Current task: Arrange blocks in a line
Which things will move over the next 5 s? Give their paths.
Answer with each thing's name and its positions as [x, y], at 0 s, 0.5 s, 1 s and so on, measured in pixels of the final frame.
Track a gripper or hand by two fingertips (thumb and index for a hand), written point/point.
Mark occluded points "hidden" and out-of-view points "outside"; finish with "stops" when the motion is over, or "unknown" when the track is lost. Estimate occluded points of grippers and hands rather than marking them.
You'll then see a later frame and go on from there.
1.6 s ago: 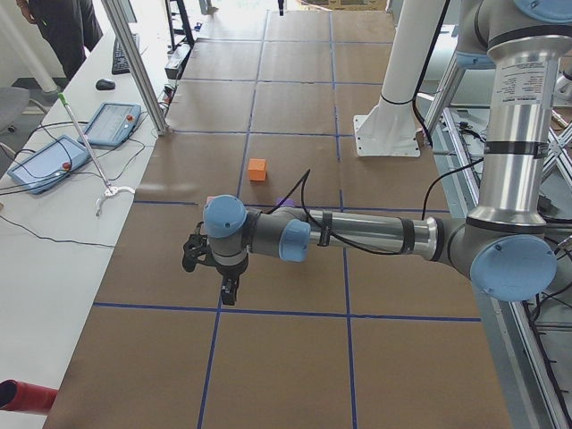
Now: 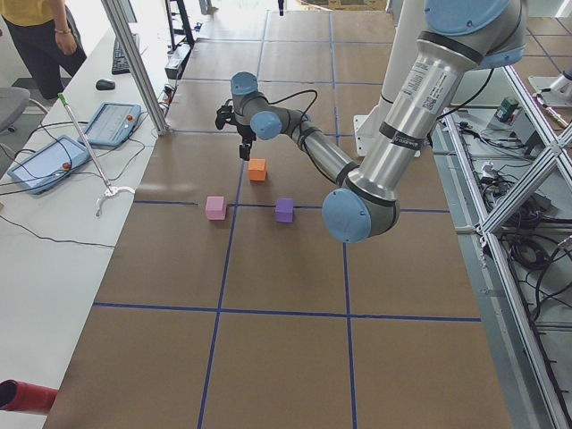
orange block: [257, 170] [257, 170] [257, 170] [257, 170] [257, 170] [257, 170] [257, 170] [257, 170] [253, 164] [250, 171] [247, 181]
black robot gripper: [244, 161]/[245, 156] [248, 165]/[249, 161] [251, 170]/[252, 165] [255, 175]/[256, 169] [255, 176]/[256, 170] [254, 176]/[255, 170] [255, 177]/[256, 171] [256, 179]/[257, 172] [252, 172]/[253, 165] [249, 179]/[250, 172] [246, 190]/[247, 183]
human hand on the left: outside outside outside outside outside outside [31, 31]/[28, 39] [19, 79]/[18, 86] [34, 79]/[33, 86] [27, 89]/[26, 95] [14, 102]/[12, 108]
human hand on the right: [62, 48]/[68, 55] outside outside outside outside outside outside [70, 47]/[76, 52] [62, 52]/[69, 58] [51, 59]/[58, 65] [39, 66]/[45, 71]

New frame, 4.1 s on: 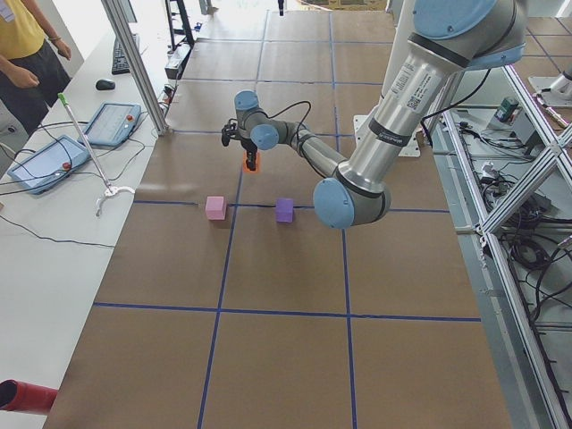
orange block: [252, 163] [249, 173] [247, 183] [247, 194] [249, 206] stops
black robot gripper: [251, 171]/[252, 164] [248, 181]/[249, 174] [245, 192]/[247, 185] [246, 203]/[247, 196] [248, 214]/[249, 206] stops
human hand on the left: [38, 79]/[37, 86] [24, 92]/[23, 98] [11, 105]/[9, 110] [16, 95]/[14, 101] [27, 76]/[26, 83] [46, 54]/[43, 61] [57, 53]/[56, 60] [68, 54]/[69, 62] [78, 54]/[80, 63] [75, 48]/[76, 57] [72, 42]/[72, 50]
human hand on the right: [61, 54]/[68, 60] [49, 60]/[55, 66] [36, 67]/[42, 72] [32, 60]/[38, 65] [30, 49]/[37, 53] outside outside outside [96, 21]/[105, 23] stops

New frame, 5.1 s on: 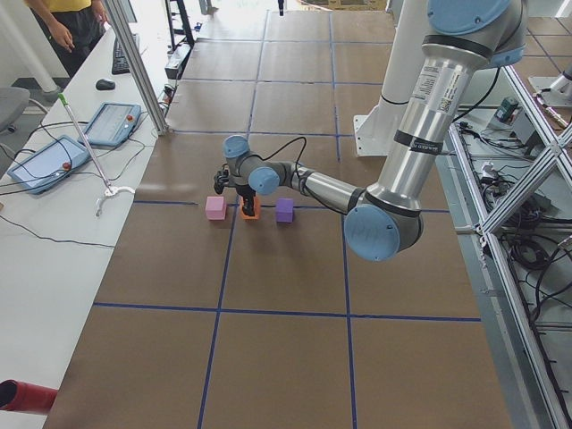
black robot gripper: [248, 215]/[250, 208] [248, 216]/[250, 209] [248, 217]/[250, 209] [245, 215]/[247, 206] [238, 209]/[241, 201] [230, 206]/[232, 199] [213, 212]/[216, 205] [200, 233]/[205, 227] [191, 271]/[197, 264] [182, 308]/[189, 302] [196, 315]/[203, 309]
human hand on the left: [71, 40]/[71, 49] [75, 39]/[76, 48] [59, 42]/[59, 51] [48, 45]/[47, 54] outside outside outside [16, 71]/[18, 79] [21, 82]/[21, 89] [25, 92]/[24, 99] [31, 96]/[30, 103]
human hand on the right: [97, 19]/[102, 24] [99, 16]/[105, 21] [95, 20]/[105, 24] [86, 27]/[97, 31] [69, 35]/[79, 40] [59, 44]/[68, 49] [77, 58]/[87, 60] [82, 65]/[92, 66] [73, 66]/[83, 69] [65, 68]/[73, 71] [57, 65]/[64, 68]

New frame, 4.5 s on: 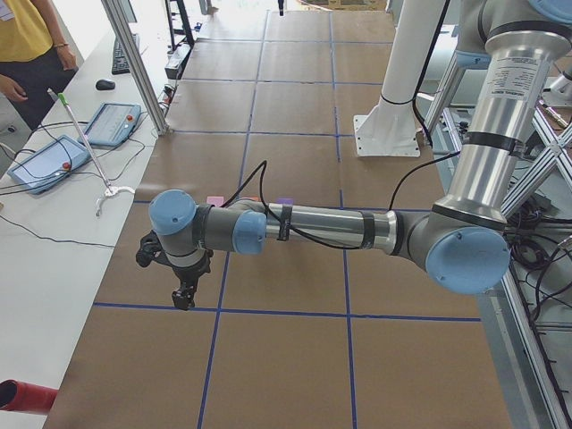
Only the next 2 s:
black robot gripper: [181, 310]/[189, 305] [197, 315]/[204, 309] [212, 320]/[219, 314] [219, 322]/[225, 316] [223, 323]/[229, 316]
human hand on the left: [25, 93]/[24, 100] [31, 97]/[30, 103] [38, 100]/[37, 106] [40, 85]/[38, 93] [41, 64]/[38, 73]
human hand on the right: [64, 68]/[72, 72] [57, 64]/[64, 68] [49, 61]/[55, 64] [50, 56]/[56, 60] [54, 50]/[61, 55]

